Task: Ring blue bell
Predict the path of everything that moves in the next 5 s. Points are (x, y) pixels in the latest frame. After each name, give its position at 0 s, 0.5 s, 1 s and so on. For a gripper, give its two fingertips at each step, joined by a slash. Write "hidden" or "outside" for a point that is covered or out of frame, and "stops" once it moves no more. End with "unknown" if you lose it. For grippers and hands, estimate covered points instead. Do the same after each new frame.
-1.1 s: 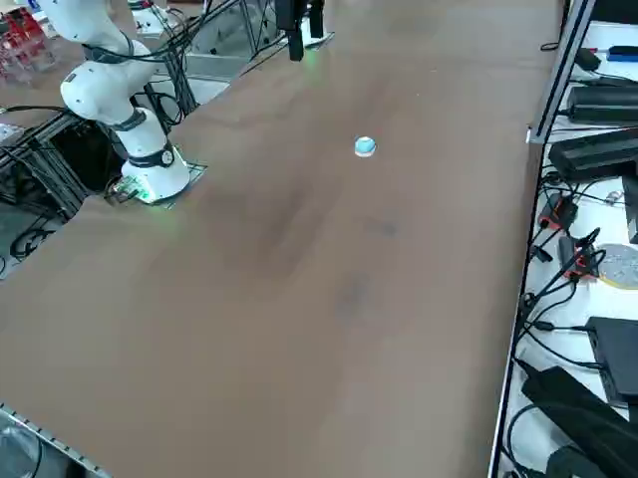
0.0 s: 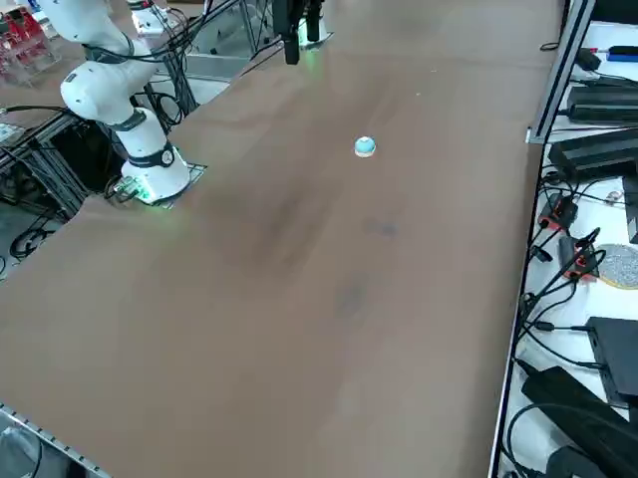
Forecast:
gripper: (291, 65)/(312, 44) (291, 66)/(311, 45) (289, 69)/(305, 52) (294, 65)/(295, 64) (299, 65)/(299, 64) (323, 67)/(323, 67) (341, 82)/(342, 81) (349, 95)/(349, 94) (360, 105)/(361, 105) (366, 118)/(366, 117) (366, 128)/(366, 128)

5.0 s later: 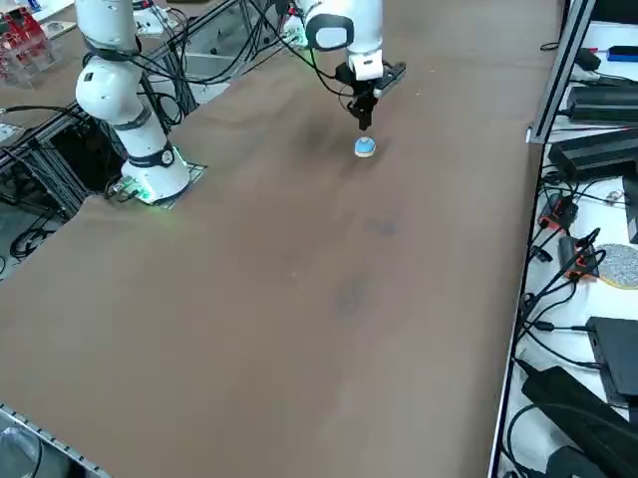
gripper: (366, 128)/(366, 128) (364, 133)/(365, 133) (365, 134)/(365, 134) (367, 140)/(367, 139) (367, 138)/(367, 138) (366, 126)/(366, 126) (360, 97)/(360, 97) (340, 74)/(340, 74) (326, 79)/(327, 79) (308, 104)/(312, 100) (293, 111)/(318, 91)

